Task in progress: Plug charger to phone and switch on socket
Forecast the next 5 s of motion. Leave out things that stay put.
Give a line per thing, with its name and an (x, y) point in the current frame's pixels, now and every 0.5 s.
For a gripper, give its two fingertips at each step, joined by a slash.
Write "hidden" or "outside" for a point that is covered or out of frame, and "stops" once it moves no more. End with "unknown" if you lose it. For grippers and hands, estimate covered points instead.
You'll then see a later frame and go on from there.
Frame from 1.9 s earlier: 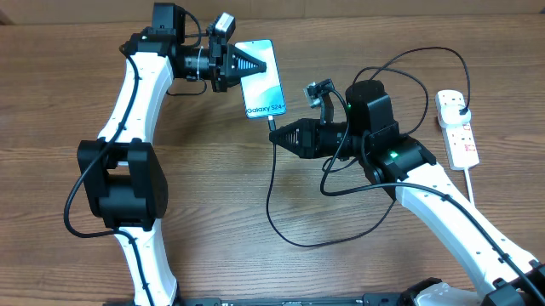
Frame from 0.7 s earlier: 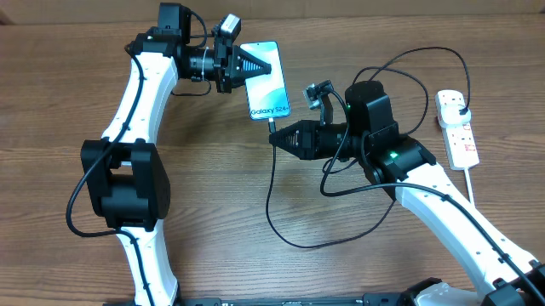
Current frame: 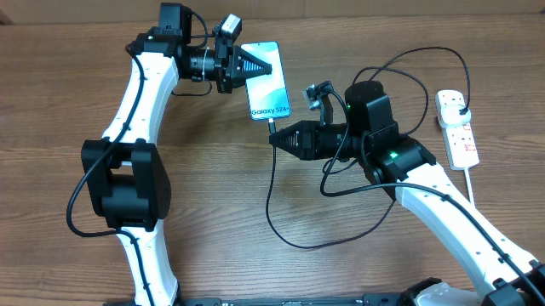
blue-screen smartphone: (266, 81) (266, 81) (267, 80) (267, 80) (266, 79) (272, 87) (254, 109) (248, 130) (251, 135) stops
black charger cable: (370, 140) (370, 140) (371, 140) (371, 139) (371, 139) (371, 141) (367, 149) (365, 153) stops
robot's left gripper: (270, 68)/(270, 68) (270, 68)/(270, 68) (271, 68)/(271, 68) (271, 68)/(271, 68) (271, 68)/(271, 68) (277, 73)/(277, 73) (257, 104)/(257, 104) (253, 128)/(253, 128) (249, 132)/(257, 129) (237, 132)/(252, 128) (238, 133)/(247, 130)
robot's right gripper: (273, 140)/(273, 140) (274, 140)/(274, 140) (277, 138)/(277, 138) (275, 135)/(275, 135) (275, 134)/(275, 134) (274, 132)/(284, 132) (284, 142)/(300, 145) (295, 150)/(313, 155) stops

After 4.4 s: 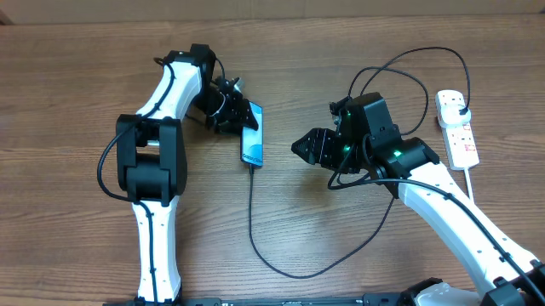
robot's left gripper: (241, 132)/(255, 127) (239, 133)/(247, 130) (227, 134)/(246, 128) (201, 125)/(222, 122) (174, 58)/(211, 53) (173, 64)/(218, 57) stops
robot's right gripper: (296, 150)/(315, 155) (296, 150)/(315, 155) (297, 151)/(315, 155) (333, 145)/(349, 152) (441, 128)/(441, 128) (485, 130)/(485, 130) (481, 128)/(481, 128) (478, 128)/(478, 128) (470, 125)/(470, 125) stops

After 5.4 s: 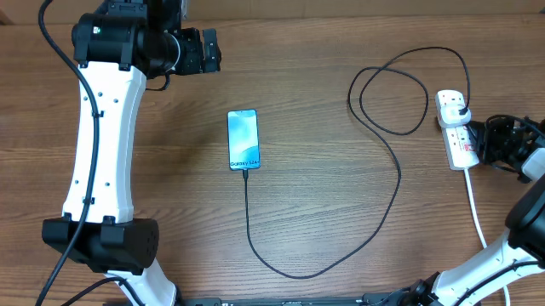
robot's right gripper: (466, 126)/(466, 126) (446, 130)/(446, 130) (488, 127)/(488, 127) (435, 126)/(440, 128) (394, 174)/(427, 180) (400, 178)/(439, 182) (386, 163)/(434, 146) (374, 178)/(418, 162) (369, 183)/(413, 168) (367, 185)/(410, 169) (375, 180)/(419, 166)

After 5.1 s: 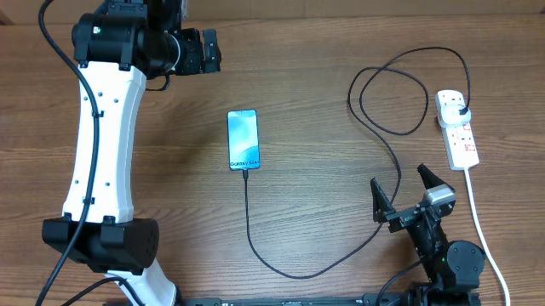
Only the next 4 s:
robot's left gripper: (173, 64)/(218, 57) (171, 64)/(218, 57) (137, 117)/(191, 113) (144, 127)/(196, 139) (156, 161)/(204, 176) (159, 172)/(204, 186) stops

